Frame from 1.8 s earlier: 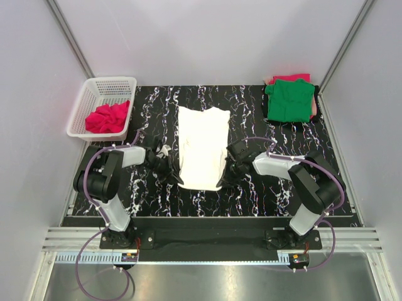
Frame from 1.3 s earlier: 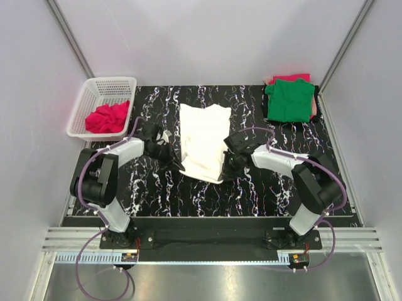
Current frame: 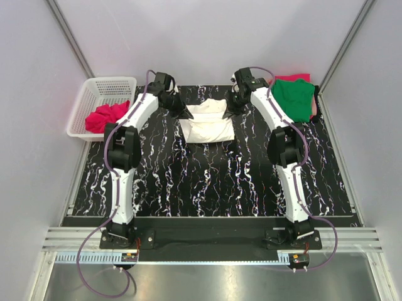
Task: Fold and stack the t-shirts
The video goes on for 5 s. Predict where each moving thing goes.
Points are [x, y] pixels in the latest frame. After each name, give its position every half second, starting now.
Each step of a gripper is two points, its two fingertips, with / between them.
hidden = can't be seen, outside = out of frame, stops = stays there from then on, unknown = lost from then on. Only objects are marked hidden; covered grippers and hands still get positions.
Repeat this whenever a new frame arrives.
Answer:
robot's left gripper: [192, 117]/[192, 117] [188, 118]/[188, 118] [185, 118]/[185, 118] [184, 111]/[184, 111] [183, 114]/[184, 114] [180, 112]/[186, 108] [196, 111]/[202, 107] [200, 137]/[205, 135] [197, 133]/[202, 131] [193, 131]/[198, 128] [190, 132]/[195, 129]
robot's right gripper: [225, 117]/[225, 117] [220, 114]/[220, 114] [214, 108]/[214, 108] [211, 112]/[211, 112] [210, 106]/[215, 107] [211, 103]/[218, 105] [212, 90]/[219, 91] [214, 125]/[220, 127] [211, 123]/[218, 125] stops

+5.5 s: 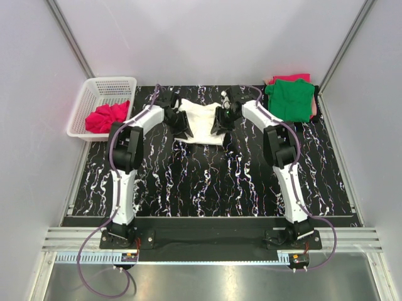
white t-shirt: [200, 124] [205, 140] [207, 149] stops
robot's left gripper: [187, 139]/[192, 136] [182, 161]/[188, 160] [182, 175]/[188, 175] [180, 164]/[187, 162] [177, 132]/[184, 130] [181, 147]/[188, 146] [183, 156]/[190, 155] [182, 161]/[189, 159] [181, 164]/[188, 163] [181, 164]/[188, 163] [185, 153]/[191, 152]
robot's right gripper: [212, 133]/[217, 134] [212, 156]/[218, 156] [213, 173]/[220, 173] [210, 158]/[218, 158] [219, 128]/[227, 129] [212, 134]/[220, 135] [209, 136]/[220, 136] [207, 129]/[217, 128] [205, 137]/[215, 136] [204, 141]/[213, 141] [207, 144]/[211, 144]

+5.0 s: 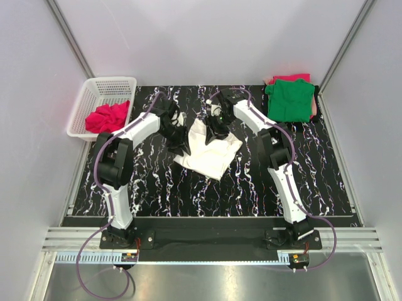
robot's left gripper: [184, 156]/[190, 154] [188, 156]/[193, 155] [191, 158]/[191, 158] [190, 158]/[190, 158] [190, 158]/[190, 158] [191, 157]/[191, 157] [192, 156]/[192, 156] [189, 157]/[189, 157] [183, 148]/[186, 147] [174, 157]/[176, 157] [181, 147]/[184, 147]
robot's right gripper: [206, 144]/[212, 144] [209, 145]/[210, 145] [209, 144]/[210, 144] [211, 143]/[212, 143] [214, 141]/[215, 141] [217, 141]/[218, 141] [219, 140]/[221, 140] [232, 123]/[239, 122] [213, 112]/[219, 111] [208, 160]/[215, 160] [201, 161]/[206, 161]

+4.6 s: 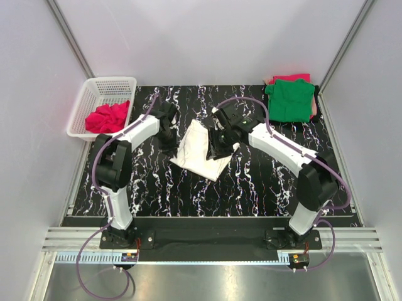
robot's left gripper: [174, 157]/[176, 157] [184, 144]/[187, 144] [195, 137]/[198, 137] [197, 141]/[200, 140] [197, 140]/[200, 139] [197, 140]/[199, 140] [194, 142]/[195, 142] [188, 150]/[190, 150] [183, 140]/[190, 139] [196, 158]/[198, 158] [195, 166]/[196, 166]
robot's right gripper: [207, 159]/[213, 158] [199, 160]/[205, 160] [200, 163]/[205, 163] [202, 167]/[207, 168] [207, 174]/[212, 174] [212, 176]/[212, 176] [218, 175]/[218, 175] [236, 173]/[236, 173] [234, 145]/[236, 145] [218, 139]/[218, 139] [216, 146]/[216, 146]

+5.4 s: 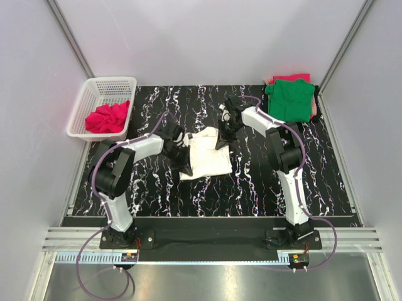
robot's left gripper: [192, 175]/[192, 175] [185, 184]/[185, 184] [190, 151]/[193, 151] [198, 152]/[201, 151] [193, 163]/[193, 163] [186, 167]/[186, 167] [185, 145]/[186, 145] [198, 149]/[200, 148] [198, 164]/[200, 164] [197, 168]/[198, 168] [189, 177]/[190, 177]
robot's right gripper: [217, 148]/[217, 148] [221, 143]/[221, 143] [220, 143]/[221, 143] [220, 143]/[221, 143] [220, 144]/[220, 144] [221, 144]/[221, 144] [219, 135]/[222, 135] [224, 134]/[226, 135] [225, 153]/[227, 153] [225, 156]/[227, 156] [228, 156]/[229, 157]

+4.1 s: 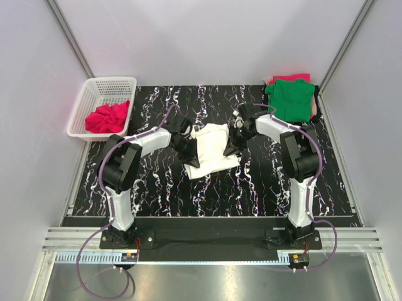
robot's left gripper: [198, 166]/[200, 166] [196, 170]/[197, 170] [188, 178]/[188, 178] [183, 170]/[184, 170] [173, 164]/[181, 162] [168, 182]/[176, 177] [169, 179]/[178, 175] [171, 174]/[180, 169] [171, 174]/[180, 170] [170, 177]/[179, 171] [164, 177]/[174, 172]
robot's right gripper: [224, 154]/[226, 155] [226, 156]/[227, 156] [229, 156]/[231, 157] [233, 134]/[237, 135] [239, 149]/[247, 153] [239, 161]/[247, 166] [239, 163]/[247, 169] [237, 159]/[245, 165] [240, 164]/[249, 169] [244, 171]/[254, 177] [242, 172]/[251, 178]

